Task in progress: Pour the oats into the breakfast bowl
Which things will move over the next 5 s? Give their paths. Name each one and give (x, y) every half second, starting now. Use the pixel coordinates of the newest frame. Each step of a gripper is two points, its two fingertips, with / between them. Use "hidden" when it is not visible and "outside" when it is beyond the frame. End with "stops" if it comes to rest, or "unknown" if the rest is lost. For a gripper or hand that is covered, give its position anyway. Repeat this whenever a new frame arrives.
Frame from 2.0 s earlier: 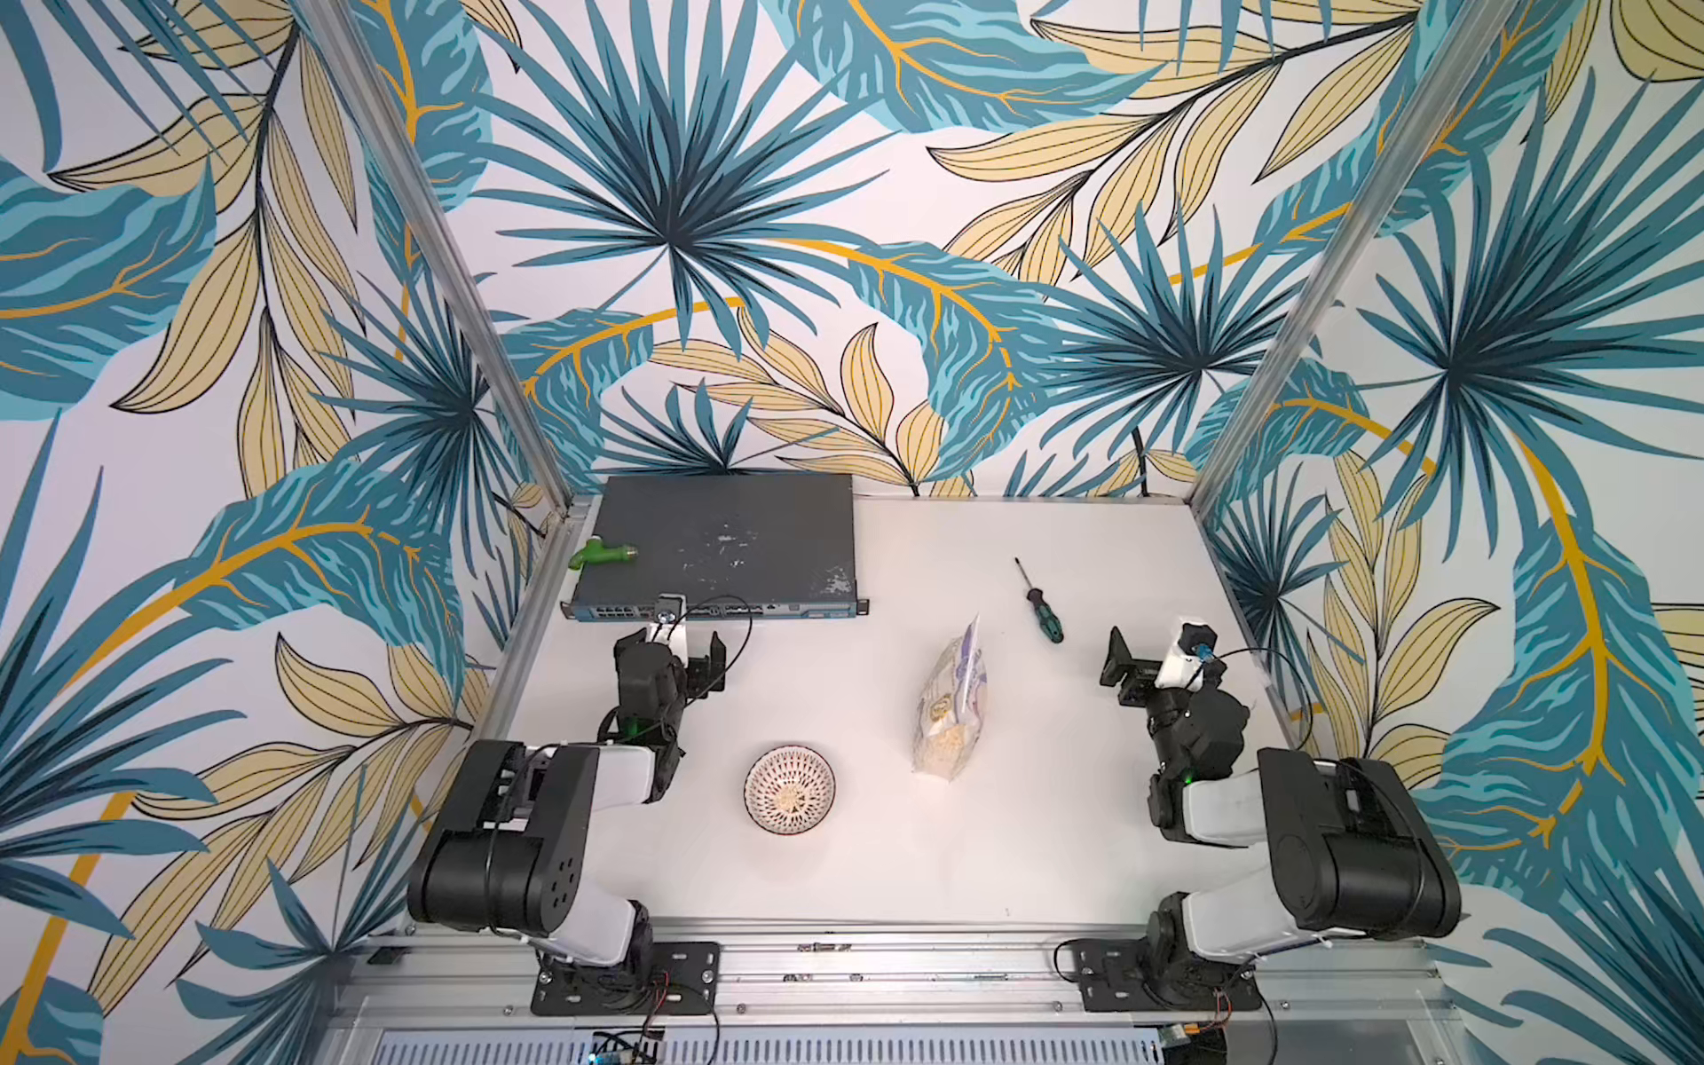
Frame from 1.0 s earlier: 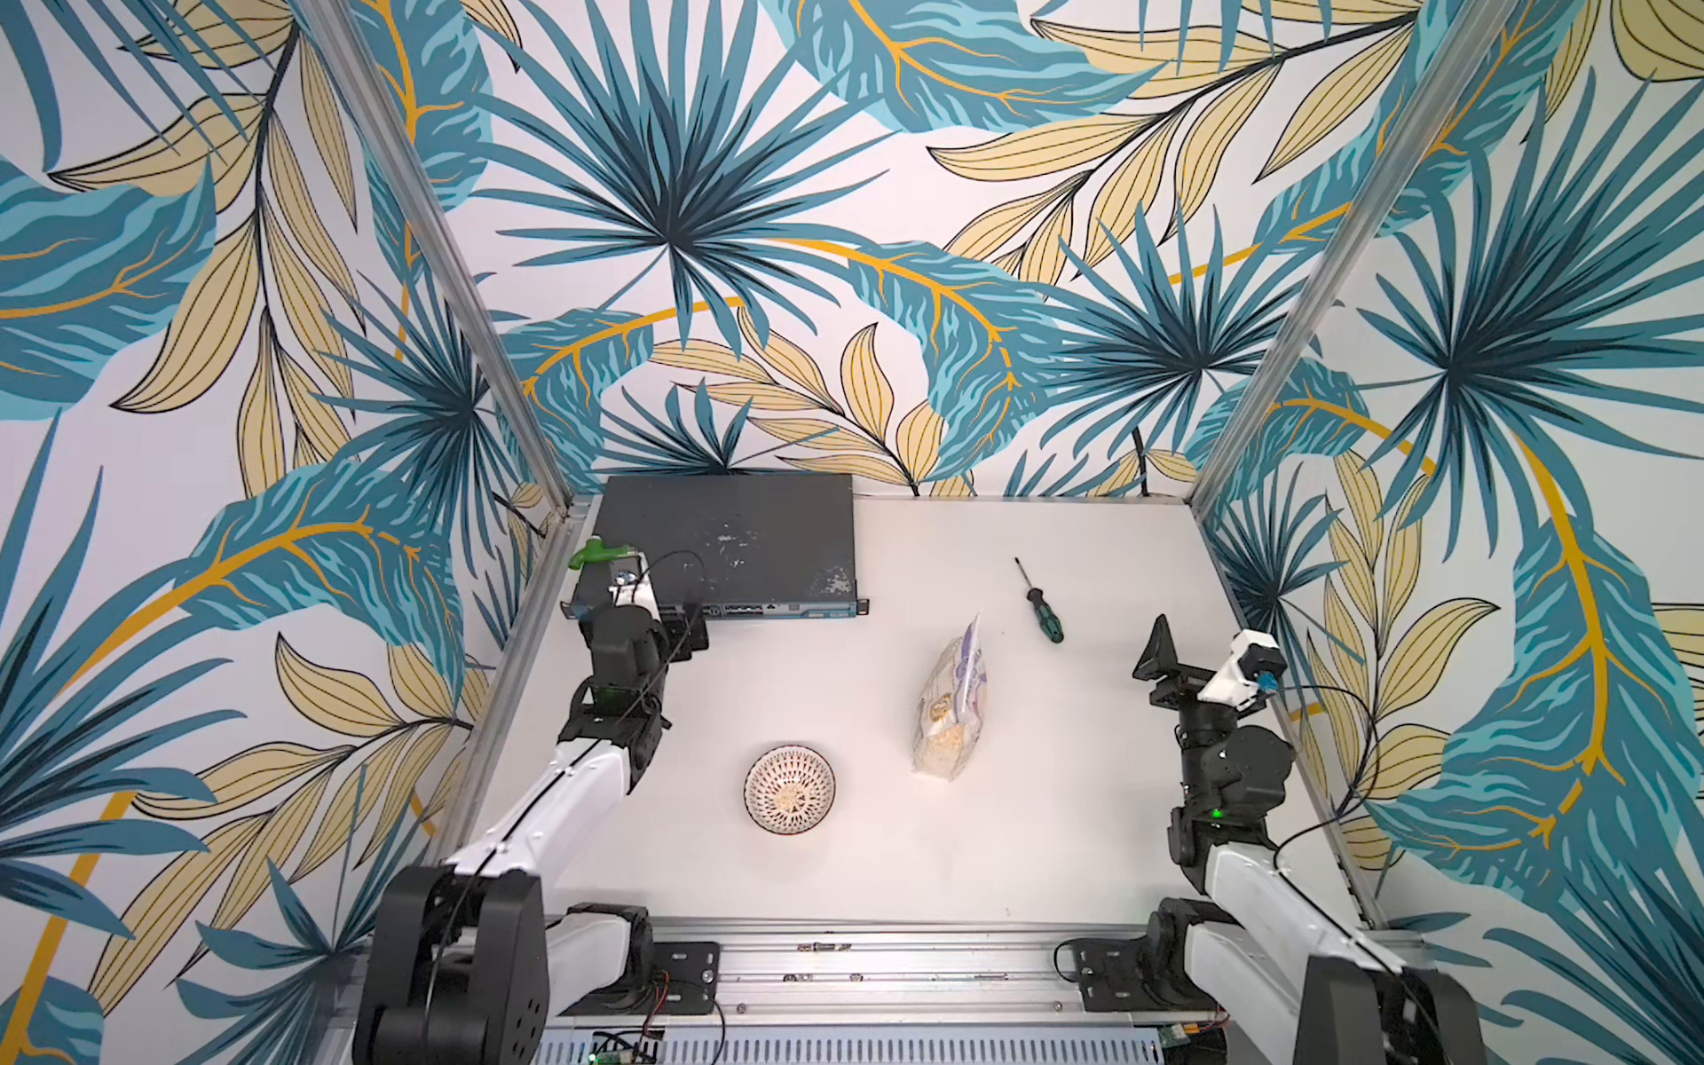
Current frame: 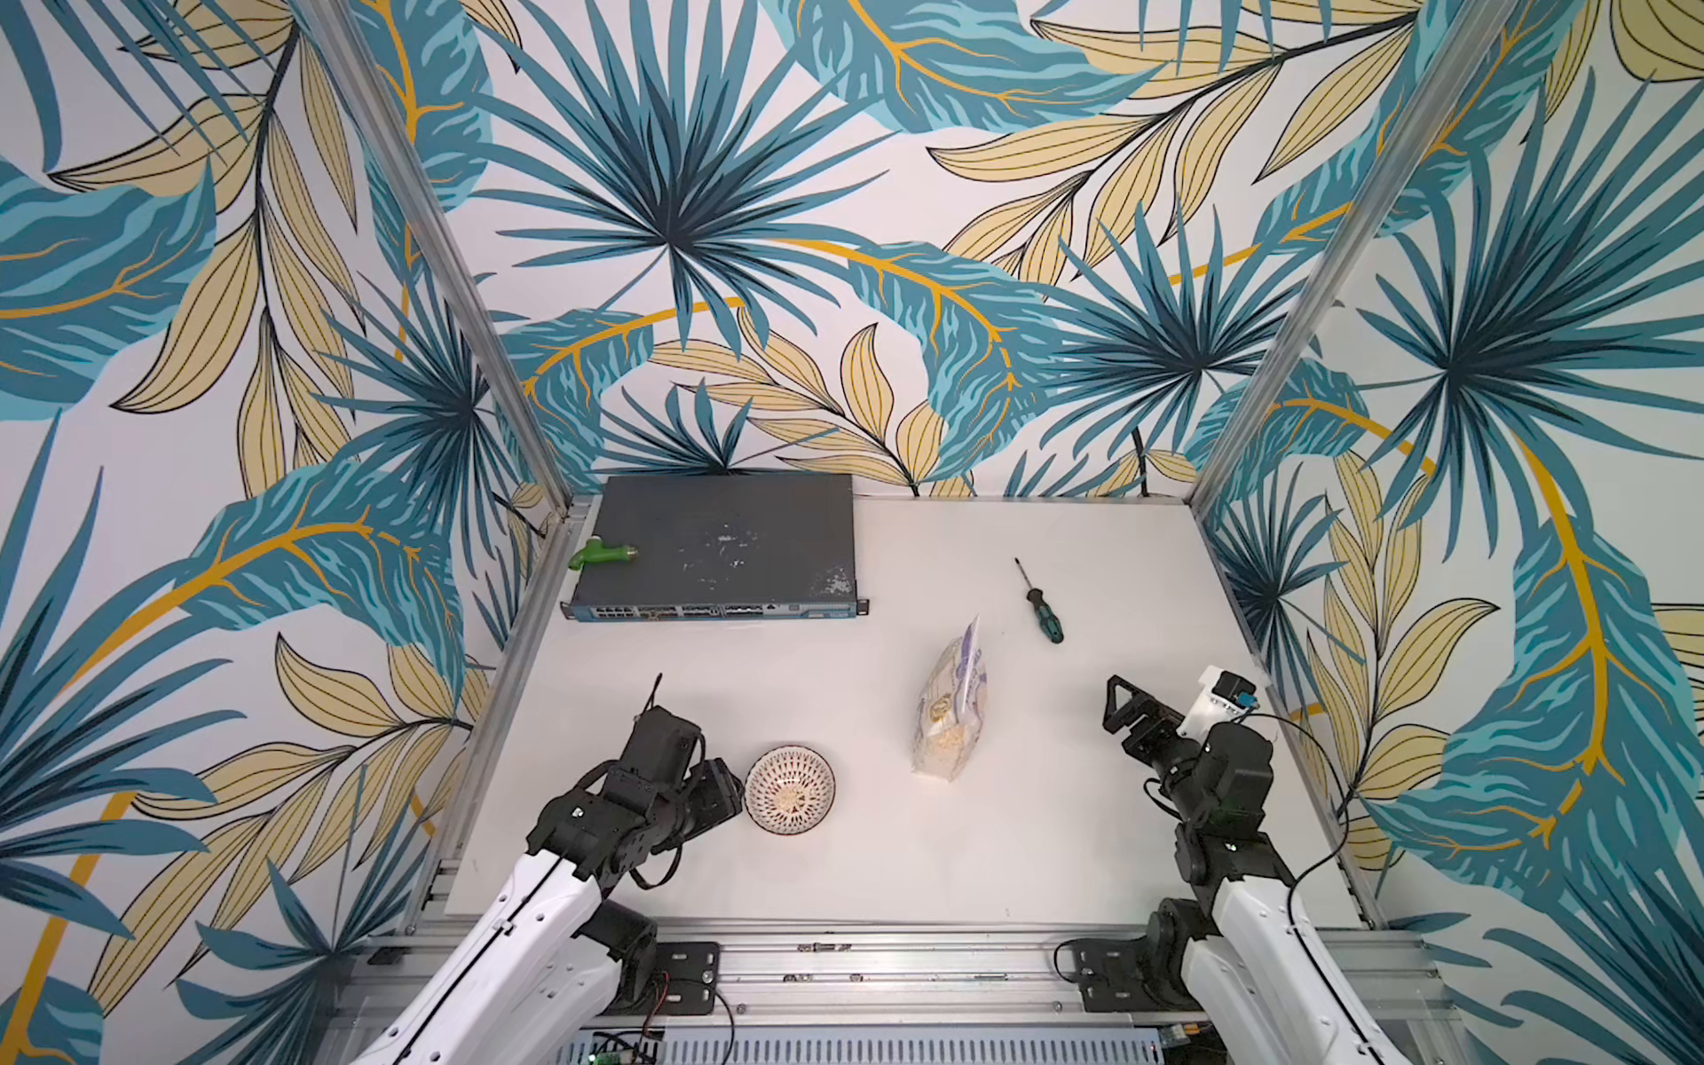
patterned breakfast bowl: (788, 788) (788, 788) (811, 807) (852, 825) (884, 822) stops
clear bag of oats: (950, 706) (950, 706) (950, 706) (950, 706) (950, 706) (950, 706) (950, 706) (948, 708) (951, 708) (956, 713) (981, 746)
robot's left gripper: (705, 808)/(742, 788) (744, 813)/(759, 806) (765, 816)/(770, 814) (808, 833)/(813, 831) (826, 833)/(855, 826) (790, 791)/(849, 778) (824, 751)/(874, 748) (853, 734)/(902, 730) (828, 749)/(877, 740) (825, 748)/(876, 738) (843, 749)/(890, 742)
robot's right gripper: (1112, 680)/(1161, 709) (1107, 683)/(1154, 711) (1102, 685)/(1149, 713) (1101, 685)/(1147, 712) (1099, 686)/(1145, 713) (1065, 624)/(1112, 644) (993, 649)/(1024, 659) (962, 636)/(994, 646) (967, 642)/(976, 644) (983, 648)/(986, 648) (1005, 684)/(1008, 685)

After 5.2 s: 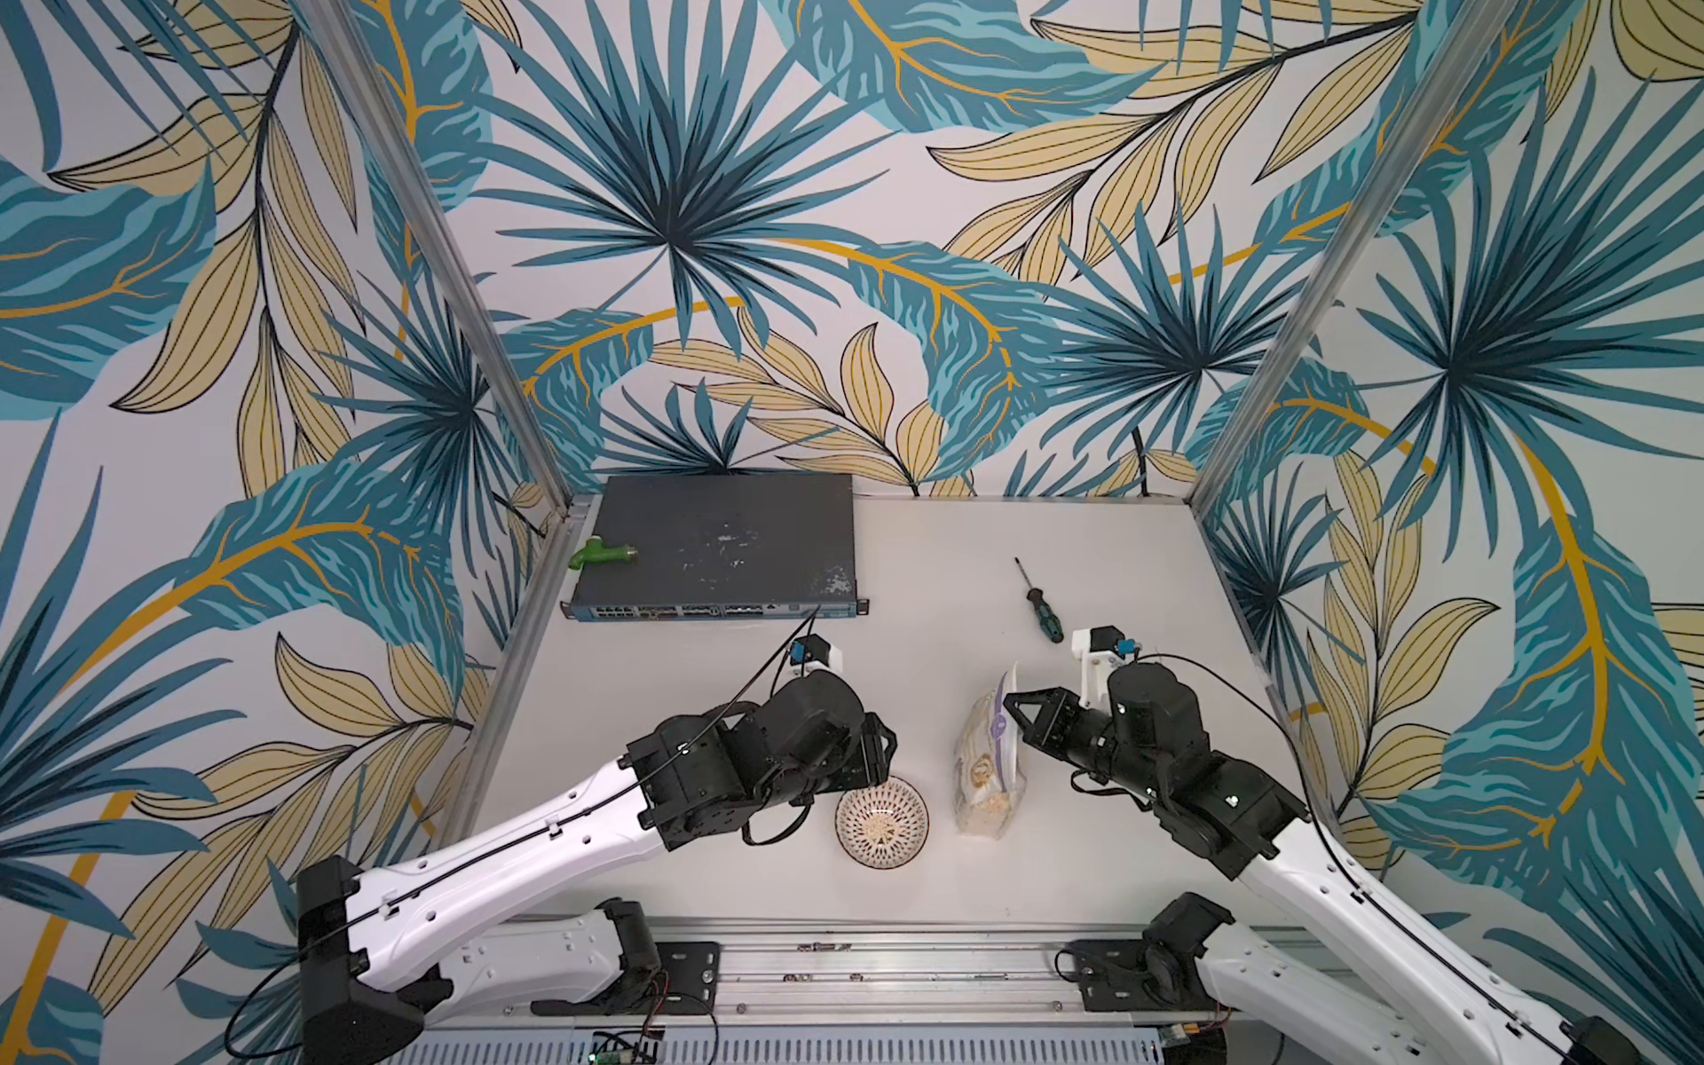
robot's left gripper: (851, 749)/(896, 743) (906, 758)/(941, 759) (985, 752)/(1004, 757) (1009, 746)/(1028, 752) (1009, 746)/(1027, 751) (1014, 746)/(1022, 748) (1012, 743)/(1015, 743) stops
robot's right gripper: (1005, 699)/(1007, 700) (1040, 668)/(1067, 685) (1070, 708)/(1098, 727) (1048, 726)/(1075, 743) (1040, 725)/(1064, 741) (1037, 725)/(1059, 739) (1032, 719)/(1051, 732) (1024, 717)/(1036, 726) (1012, 719)/(1022, 725) stops

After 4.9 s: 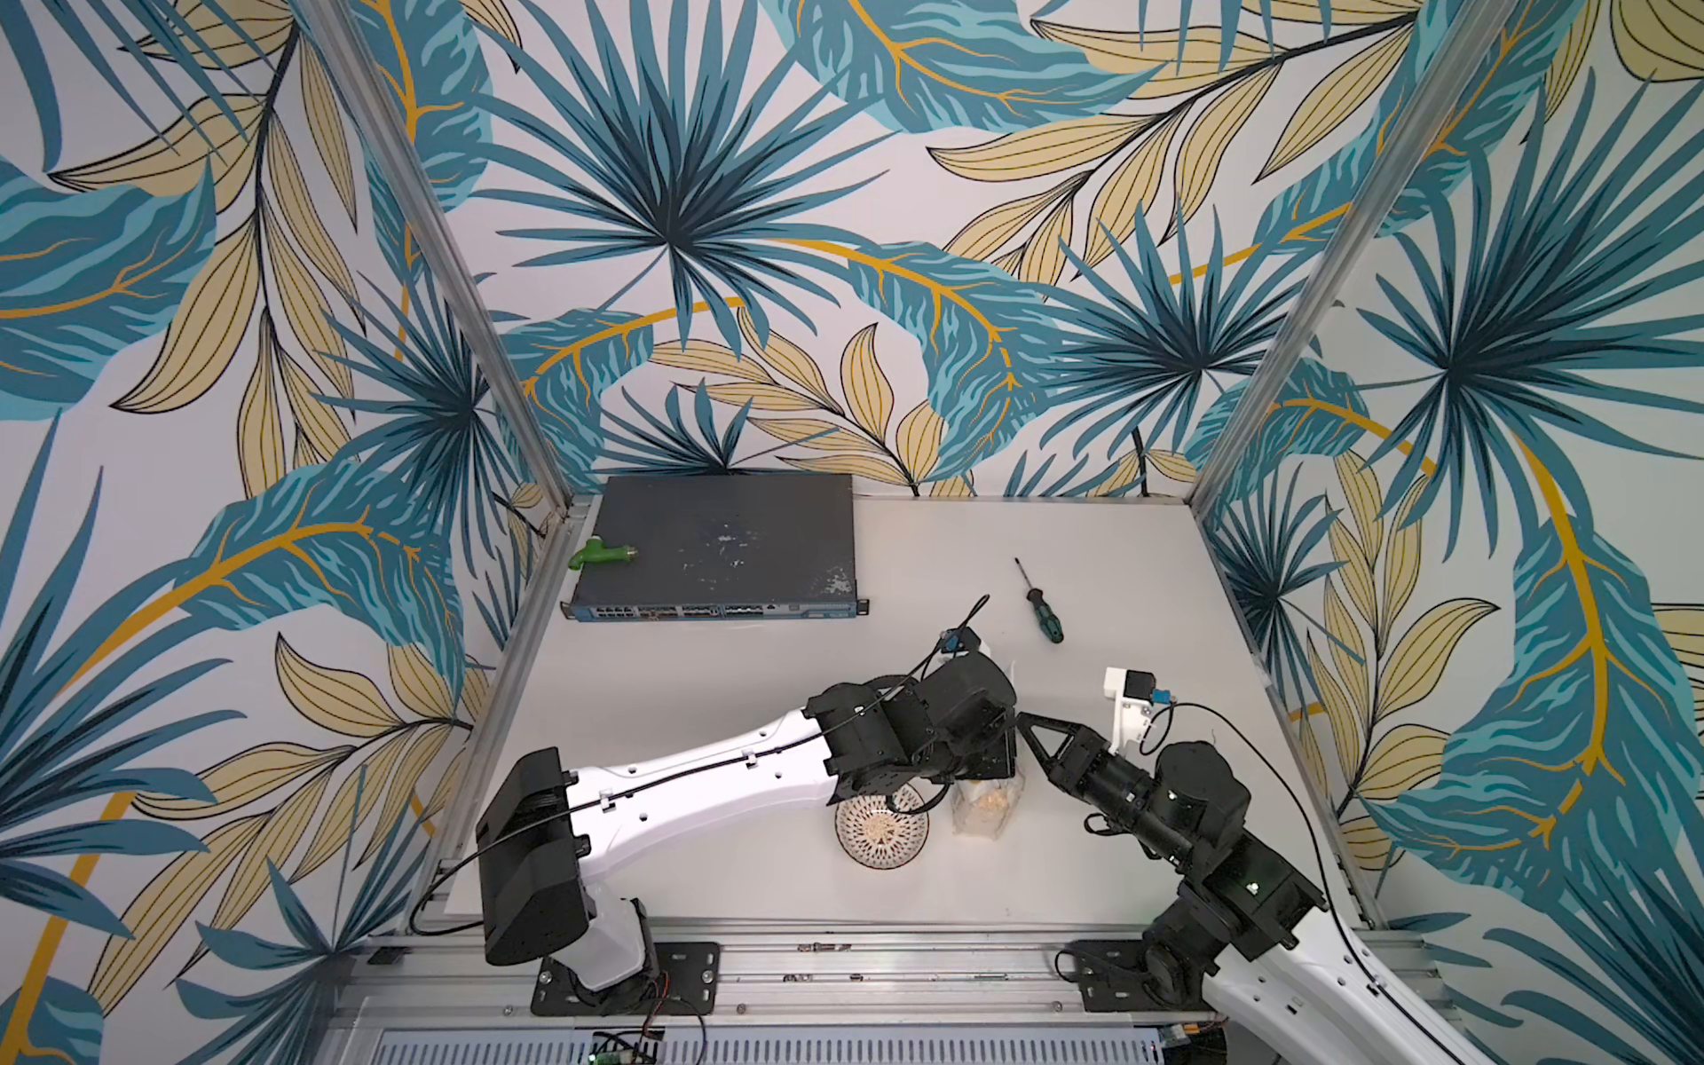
robot's left gripper: (1006, 744)/(1008, 744) (1005, 744)/(1007, 744) (1004, 745)/(1007, 745) (1004, 745)/(1006, 745) (1004, 745)/(1006, 744) (1003, 744)/(1005, 744) (1002, 745)/(1005, 745) (1001, 745)/(1004, 745) (984, 734)/(986, 734) (972, 720)/(1012, 716) (991, 733)/(1015, 733)

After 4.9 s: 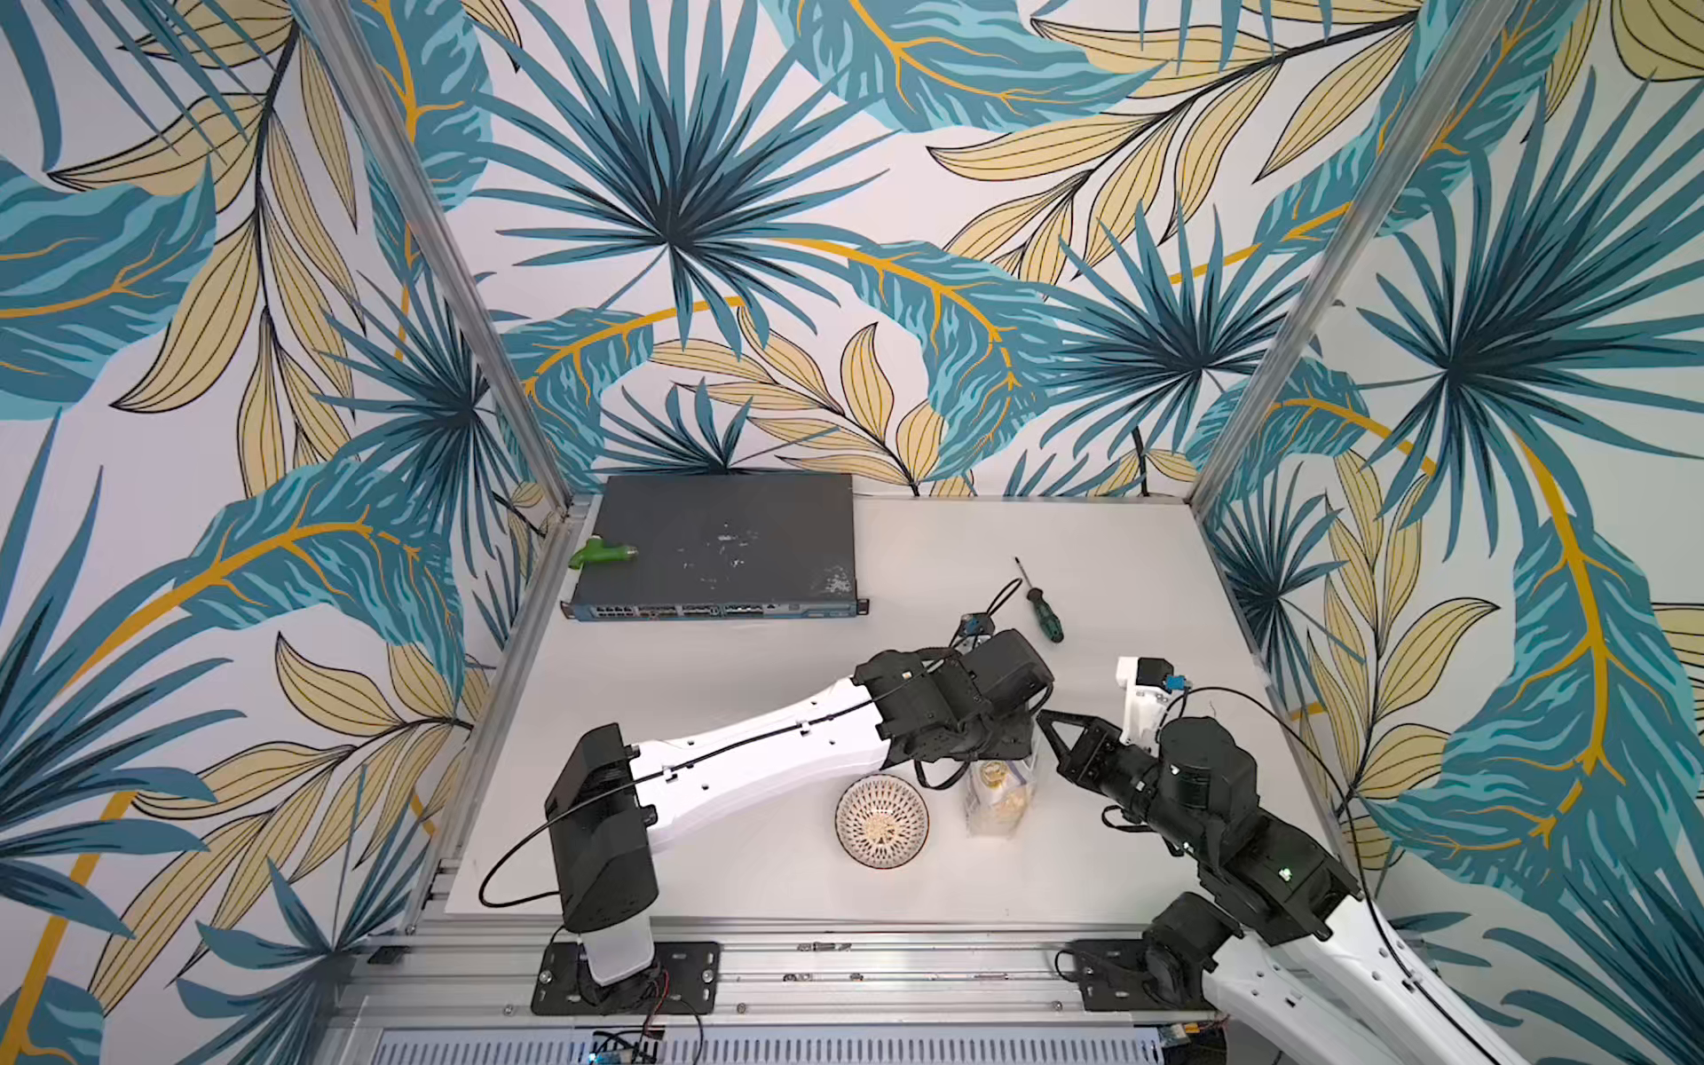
clear bag of oats: (1001, 764) (1010, 744) (1023, 708) (993, 692) (989, 690) (977, 674) (968, 666) (957, 665) (954, 671) stops
robot's left gripper: (993, 733)/(1023, 732) (1023, 689)/(1026, 689) (1004, 649)/(1007, 649) (1010, 636)/(1013, 636) (1006, 642)/(1008, 642) (989, 626)/(992, 626) (971, 613)/(974, 612) (960, 612)/(962, 611) (957, 621)/(959, 620) (960, 625)/(962, 624) (971, 637)/(973, 635)
robot's right gripper: (1040, 714)/(1041, 715) (1076, 689)/(1077, 690) (1087, 655)/(1090, 656) (1069, 654)/(1071, 654) (1061, 659)/(1066, 660) (1025, 693)/(1079, 703) (1008, 725)/(1061, 723) (976, 739)/(1034, 727) (945, 741)/(1003, 720) (931, 736)/(989, 713) (930, 722)/(990, 705)

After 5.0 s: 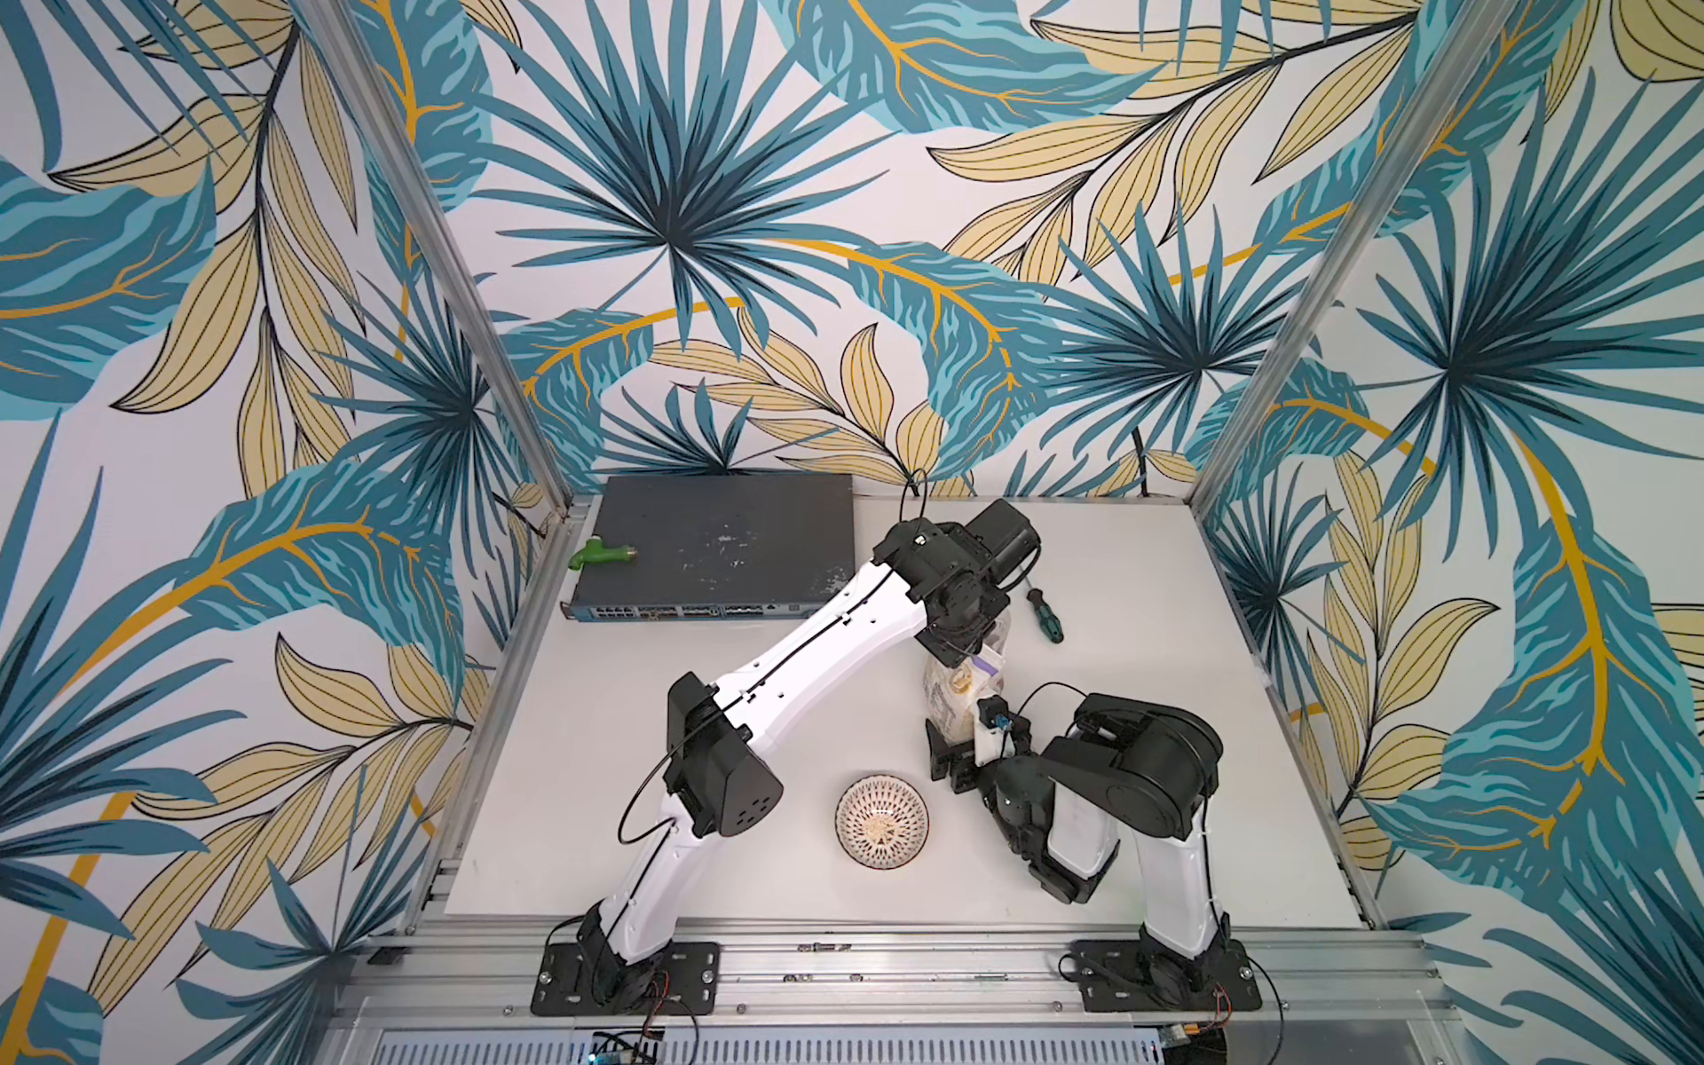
clear bag of oats: (964, 679) (969, 674) (974, 663) (961, 671) (952, 675) (949, 660) (953, 676) (960, 721) (960, 765) (975, 780) (975, 783)
robot's left gripper: (971, 637)/(973, 635) (971, 641)/(973, 639) (965, 632)/(967, 630) (919, 643)/(921, 642) (896, 658)/(904, 649) (857, 641)/(892, 616) (800, 647)/(855, 620) (808, 702)/(867, 684) (810, 731)/(863, 704) (855, 761)/(902, 733) (864, 792)/(899, 759)
robot's right gripper: (930, 722)/(990, 705) (940, 708)/(998, 696) (955, 688)/(987, 680) (950, 691)/(980, 672) (974, 729)/(1001, 706) (978, 718)/(1004, 693) (996, 724)/(1018, 694) (1018, 763)/(1034, 729) (1024, 794)/(1032, 757) (1048, 800)/(1051, 761) (1047, 792)/(1046, 753)

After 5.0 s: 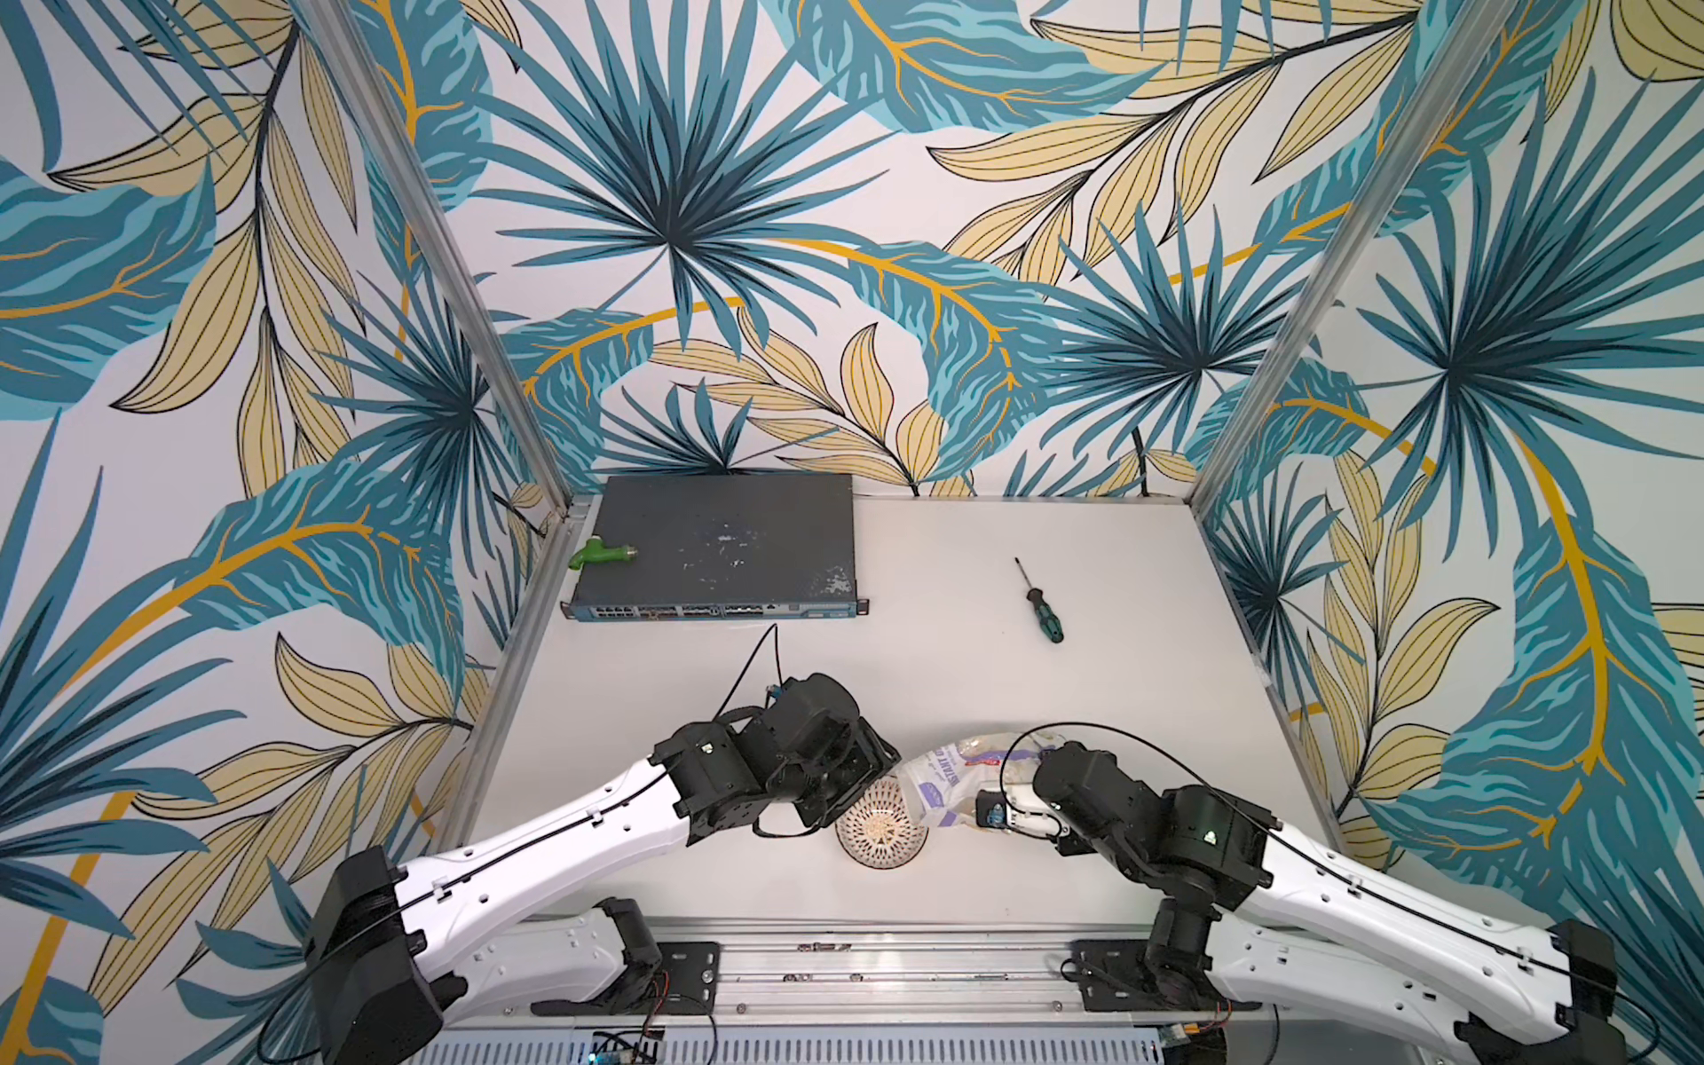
robot's left gripper: (864, 790)/(899, 757) (876, 800)/(906, 766) (884, 804)/(908, 778) (887, 801)/(904, 782) (889, 810)/(901, 797) (879, 819)/(890, 807) (876, 818)/(888, 806) (870, 818)/(884, 802) (858, 820)/(875, 800) stops
robot's right gripper: (1048, 791)/(1047, 753) (1046, 789)/(1041, 751) (1041, 779)/(1034, 742) (1040, 782)/(1032, 746) (1040, 780)/(1030, 744) (1034, 775)/(1022, 742) (1031, 769)/(1018, 737) stops

